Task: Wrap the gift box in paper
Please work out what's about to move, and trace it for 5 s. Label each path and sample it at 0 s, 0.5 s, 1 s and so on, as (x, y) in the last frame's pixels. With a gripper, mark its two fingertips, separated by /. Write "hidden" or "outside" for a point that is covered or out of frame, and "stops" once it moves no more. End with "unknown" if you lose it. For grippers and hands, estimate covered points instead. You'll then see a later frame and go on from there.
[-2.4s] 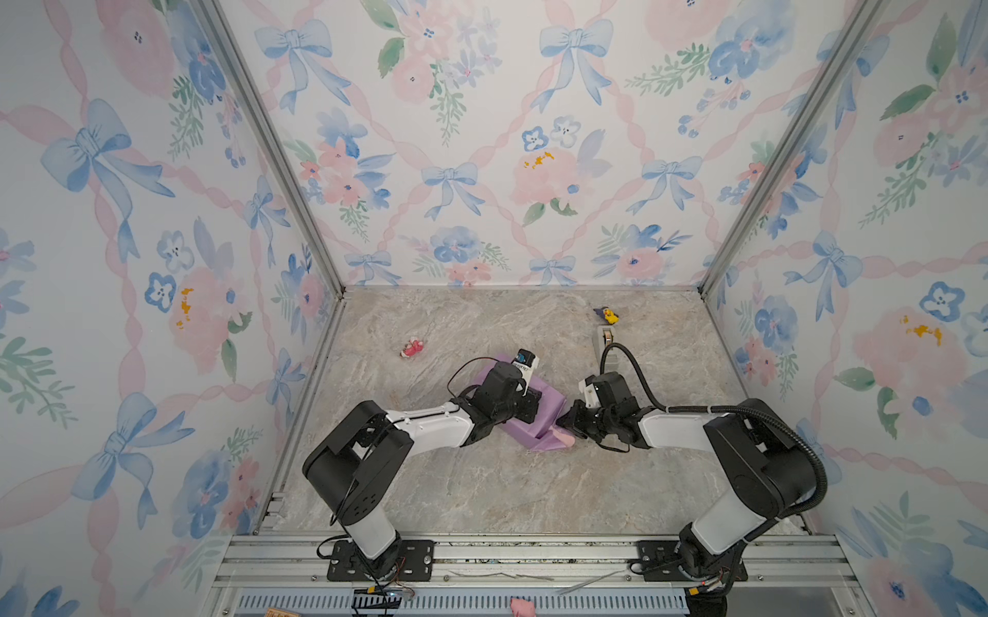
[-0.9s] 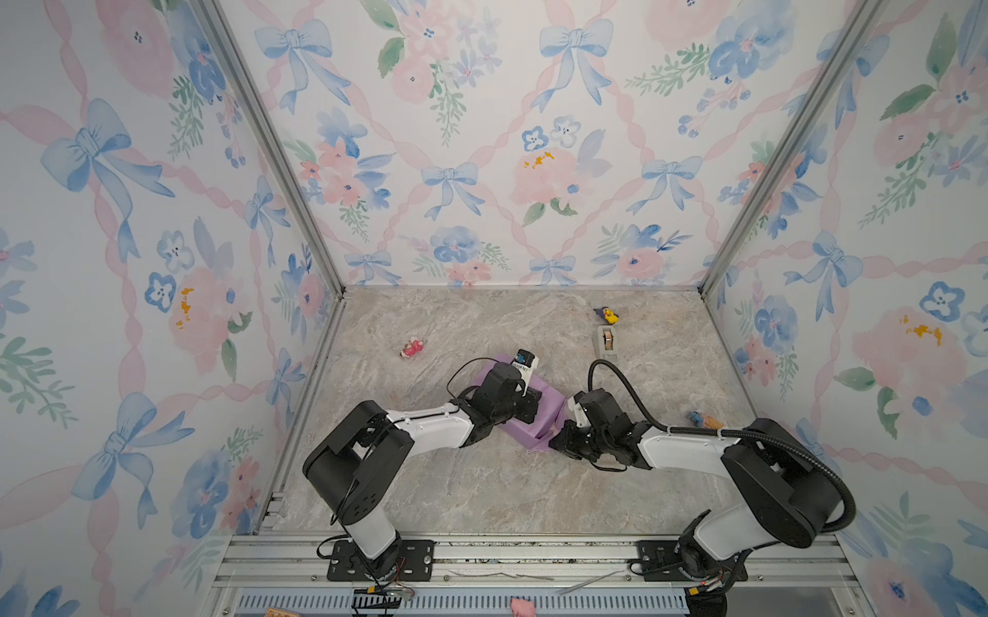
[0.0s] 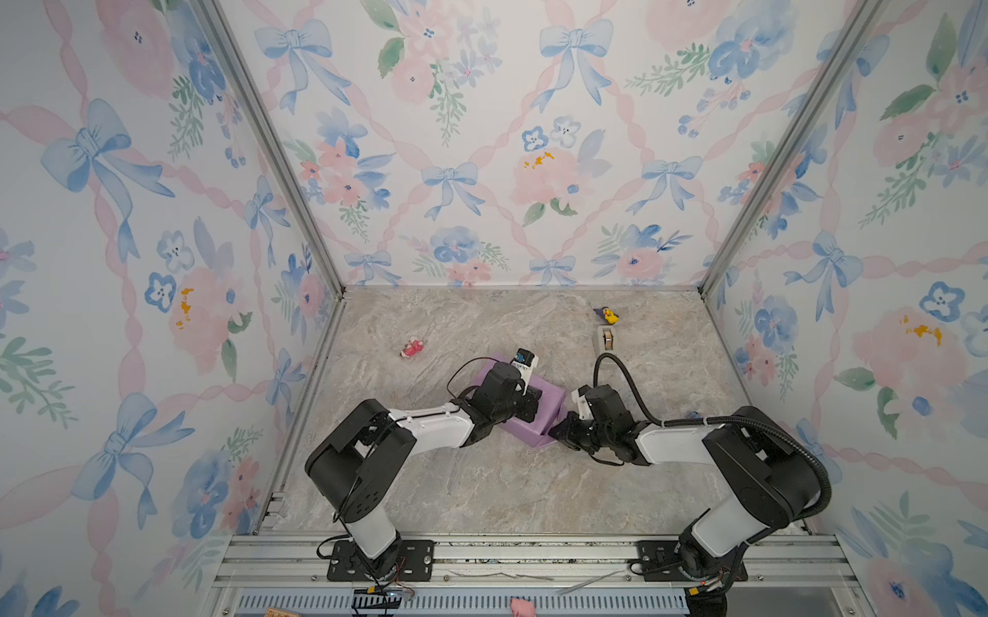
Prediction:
robot's right gripper: (550, 433)/(551, 433) (564, 430)/(564, 430) (572, 425)/(573, 426) (560, 442)/(560, 442) (569, 440)/(571, 441) (579, 412)/(589, 418) (569, 419)/(576, 424) (563, 417)/(570, 422) (559, 410)/(566, 416) (562, 422)/(567, 430) (561, 425)/(565, 432)

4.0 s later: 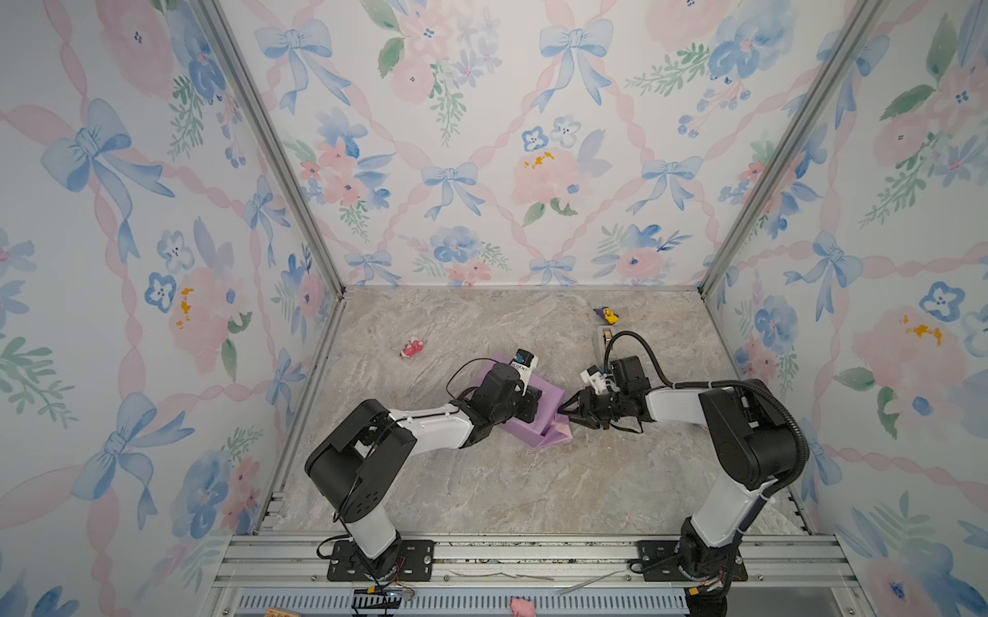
robot's left gripper: (537, 392)/(541, 394) (537, 392)/(541, 394) (537, 392)/(541, 394) (537, 392)/(541, 394) (537, 392)/(541, 394) (537, 392)/(541, 394) (537, 393)/(541, 394) (535, 390)/(549, 399) (544, 387)/(566, 413) (534, 399)/(555, 426) (532, 403)/(553, 428)

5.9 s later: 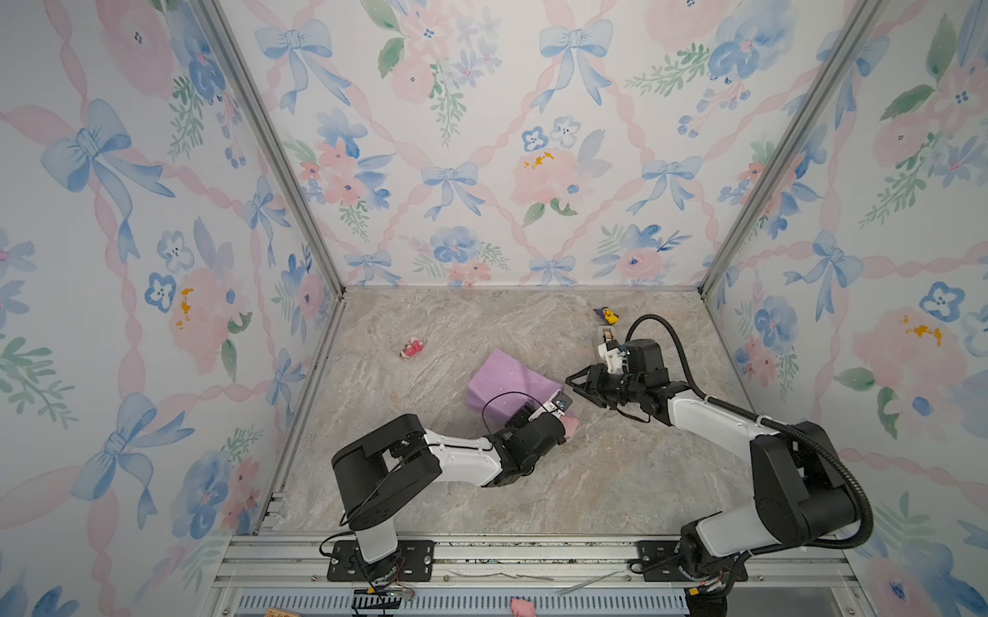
robot's right gripper: (567, 381)/(574, 388) (574, 408)/(583, 415) (564, 408)/(571, 412) (557, 410)/(563, 416) (556, 405)/(562, 410) (558, 419)/(564, 426) (559, 409)/(562, 413) (561, 409)/(562, 409) (555, 405)/(556, 405) stops

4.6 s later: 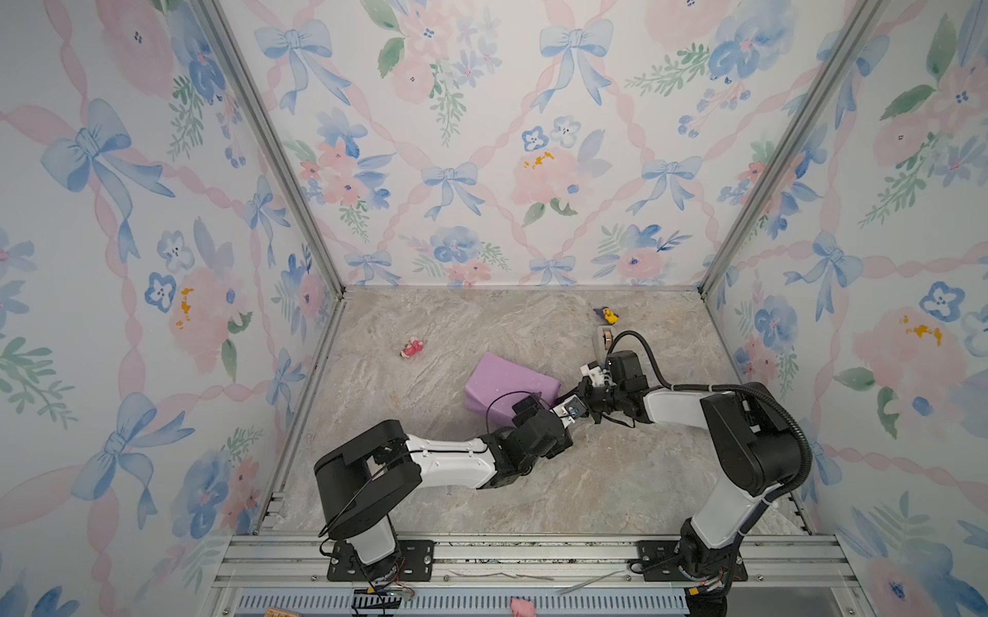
robot's left gripper: (541, 394)/(564, 425) (535, 400)/(557, 428) (535, 401)/(552, 416) (534, 402)/(549, 414) (534, 403)/(549, 414) (535, 404)/(549, 415) (536, 403)/(549, 414) (536, 403)/(549, 414) (536, 402)/(551, 415) (521, 383)/(546, 400) (495, 384)/(514, 391)
robot's right gripper: (555, 403)/(555, 403) (554, 402)/(554, 402) (553, 400)/(553, 400) (557, 393)/(563, 402) (546, 352)/(556, 357) (558, 377)/(567, 383) (579, 416)/(588, 424) (555, 422)/(563, 432) (555, 413)/(558, 417) stops

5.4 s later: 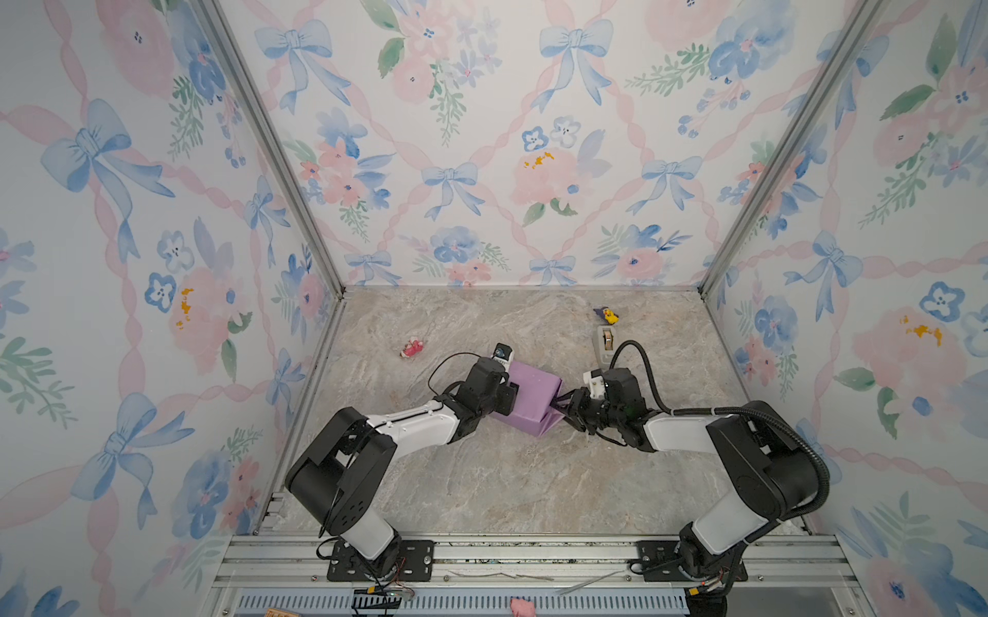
robot's left gripper: (499, 381)/(518, 388) (502, 380)/(520, 387) (506, 381)/(524, 388) (513, 377)/(531, 386) (526, 369)/(546, 384) (544, 400)/(556, 434) (524, 407)/(543, 439) (494, 403)/(522, 413) (494, 411)/(520, 412) (505, 397)/(530, 400) (499, 386)/(524, 406)

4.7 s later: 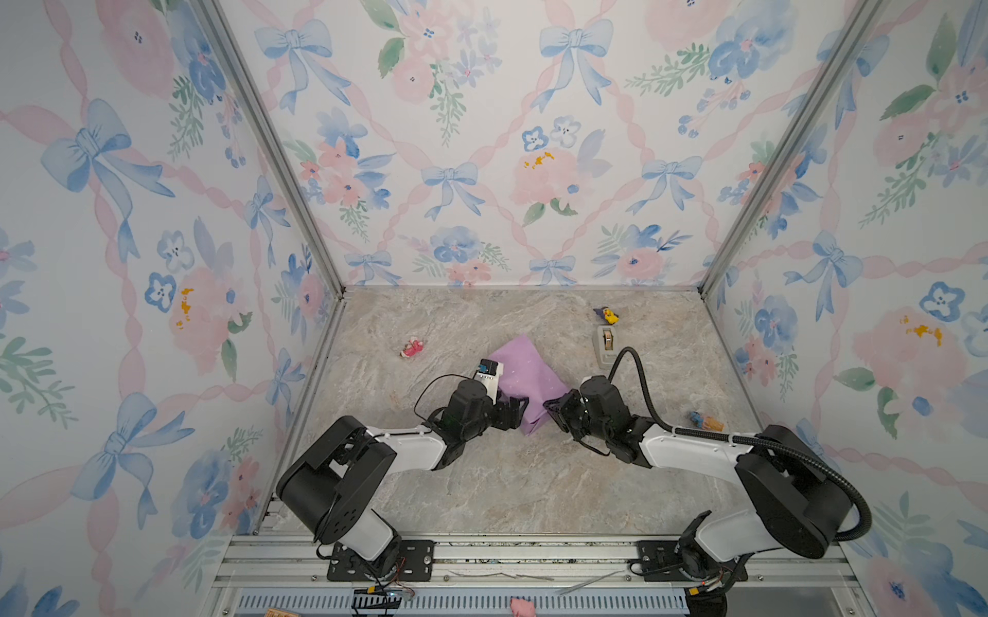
robot's left gripper: (503, 394)/(528, 400) (513, 399)/(532, 430) (527, 400)/(540, 433) (525, 401)/(541, 428) (524, 401)/(541, 420) (522, 400)/(543, 417) (521, 399)/(538, 412) (522, 400)/(538, 411) (523, 400)/(539, 412) (524, 399)/(545, 419) (526, 392)/(547, 416)

